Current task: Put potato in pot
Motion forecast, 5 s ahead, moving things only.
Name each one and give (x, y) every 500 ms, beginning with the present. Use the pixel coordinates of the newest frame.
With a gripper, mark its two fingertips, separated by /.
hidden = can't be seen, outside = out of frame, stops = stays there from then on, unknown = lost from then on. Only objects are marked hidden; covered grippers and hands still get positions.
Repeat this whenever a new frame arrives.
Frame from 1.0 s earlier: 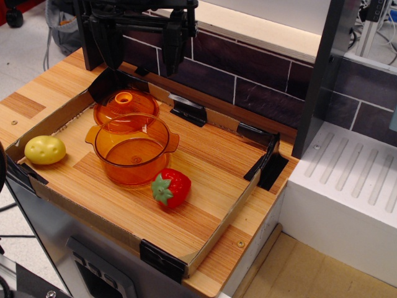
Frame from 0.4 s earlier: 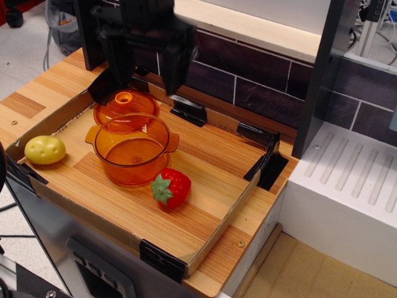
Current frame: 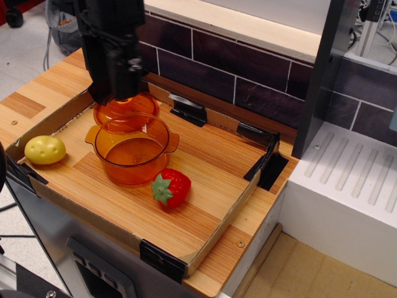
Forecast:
yellow toy potato: (45, 150) (45, 150) (45, 150) (45, 150) (45, 150) (46, 145) (61, 117) (101, 124) (146, 148) (141, 159) (140, 159)
black robot gripper: (104, 84)/(126, 99) (75, 102)/(72, 125) (57, 125)/(49, 155) (58, 125)/(50, 155) (54, 134)/(47, 163) (54, 134)/(50, 157) (68, 106)/(68, 127) (100, 102)/(102, 124) (132, 108)/(136, 135) (113, 74)/(121, 96) (101, 35)/(126, 48)

